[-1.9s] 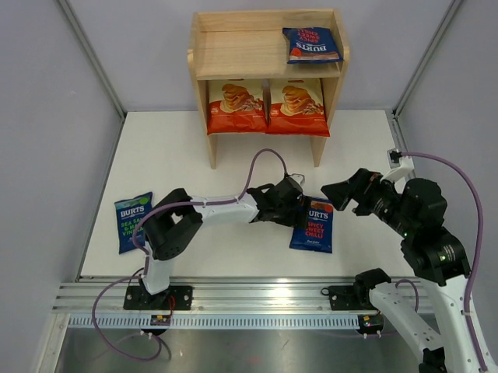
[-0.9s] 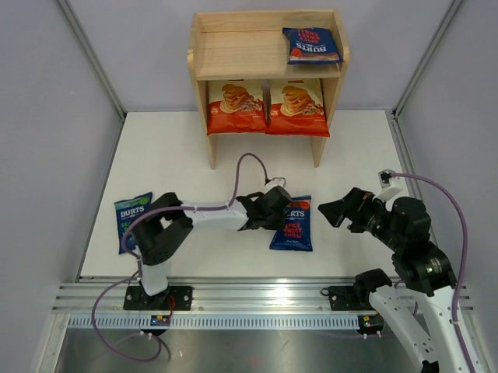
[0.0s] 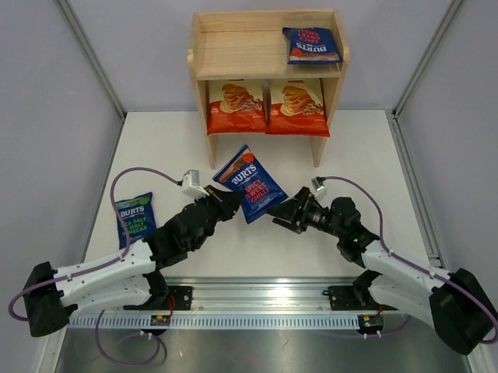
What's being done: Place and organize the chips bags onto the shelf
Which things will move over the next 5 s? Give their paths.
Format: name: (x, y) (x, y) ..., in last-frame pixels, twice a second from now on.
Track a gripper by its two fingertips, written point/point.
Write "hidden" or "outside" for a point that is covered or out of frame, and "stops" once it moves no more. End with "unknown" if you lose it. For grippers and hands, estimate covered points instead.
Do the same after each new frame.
blue Burts spicy sweet chilli bag: (250, 183) (249, 180) (247, 172) (246, 138) (245, 56) (252, 48) (265, 43) (266, 48) (265, 50) (266, 52) (268, 45)
robot's left gripper: (242, 192)/(242, 192) (242, 189)/(242, 189) (232, 188)/(235, 187) (198, 196)/(216, 190) (191, 208)/(217, 204) (186, 212)/(211, 209) (183, 217)/(206, 214) (180, 221)/(204, 218) (181, 220)/(206, 218) (182, 223)/(207, 221) (172, 223)/(197, 220)
robot's right gripper: (268, 210)/(274, 219) (253, 200)/(256, 201) (251, 192)/(252, 192) (247, 159)/(248, 159) (240, 71)/(241, 72) (242, 48)/(243, 50) (259, 48)/(260, 51) (263, 48)/(265, 61) (265, 50)/(268, 66) (269, 60)/(269, 62) (268, 55)/(268, 57)

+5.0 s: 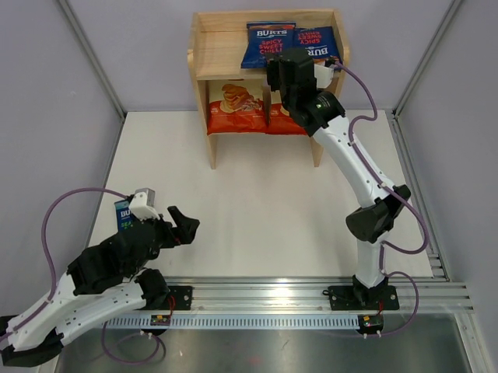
robot's left gripper: (172, 223)/(197, 220) (165, 222)/(192, 219) (159, 213)/(190, 207) (111, 206)/(141, 188) (92, 224)/(122, 206) (89, 223)/(119, 205) (99, 218)/(130, 204) (116, 210)/(147, 199) (125, 208)/(155, 197) (124, 208)/(154, 196) (118, 207)/(149, 196)
robot's right gripper: (268, 55)/(268, 57) (271, 48)/(274, 68) (272, 55)/(280, 81) (259, 151)/(274, 159) (188, 219)/(209, 219) (150, 226)/(169, 222) (150, 223)/(164, 218) (151, 227)/(162, 224) (153, 237)/(162, 237) (156, 238)/(162, 240) (156, 234)/(161, 238)

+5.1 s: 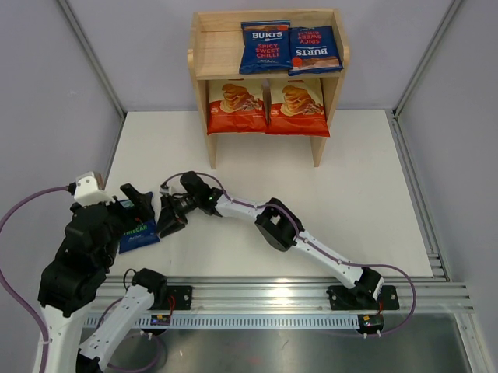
blue and green Burts sea salt and vinegar bag: (136, 222) (136, 222) (136, 222) (142, 219) (157, 210) (180, 208) (189, 204) (216, 205) (235, 196) (244, 182) (251, 174)
robot's left gripper: (117, 206)/(148, 195) (118, 208)/(149, 194) (109, 215)/(130, 193) (121, 231)/(136, 209) (148, 220)/(153, 214) (177, 212)/(177, 212) (183, 206)/(183, 206) (211, 209)/(211, 209) (210, 204)/(225, 197) (222, 197)/(226, 211) (245, 196)/(243, 219)
robot's right gripper: (156, 234)/(162, 238) (161, 233)/(167, 237) (181, 228)/(193, 229) (199, 219)/(217, 216) (205, 218)/(223, 213) (216, 212)/(235, 210) (221, 212)/(233, 215) (218, 203)/(224, 201) (233, 194)/(234, 194) (247, 178)/(247, 178) (257, 169)/(257, 168)

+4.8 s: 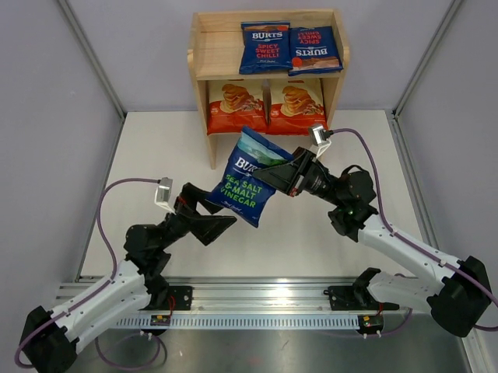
blue and green Burts sea salt and vinegar bag: (249, 176) (255, 172) (252, 161) (226, 86) (218, 39) (221, 38) (224, 40) (222, 44) stops
robot's left gripper: (235, 197)/(235, 216) (245, 190)/(246, 199) (242, 185)/(242, 186) (210, 111)/(211, 110) (220, 58)/(222, 56) (219, 51)/(221, 48) (224, 56)/(226, 52) (216, 67)/(229, 44) (199, 87)/(219, 62) (147, 128)/(178, 116) (138, 193)/(171, 192)
robot's right gripper: (254, 171)/(254, 171) (263, 167)/(262, 167) (274, 166)/(274, 159) (299, 156)/(316, 156) (320, 165)/(336, 165) (326, 170)/(342, 171) (327, 172)/(343, 173) (328, 172)/(343, 174) (303, 161)/(328, 163) (318, 163)/(351, 164) (340, 181)/(373, 182)

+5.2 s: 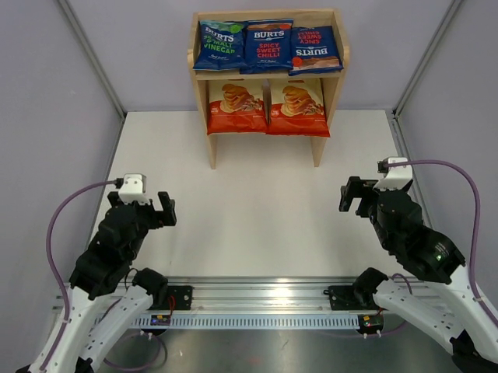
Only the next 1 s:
robot's right gripper: (343, 187)/(376, 187) (345, 197)/(378, 196) (345, 197)/(378, 197)

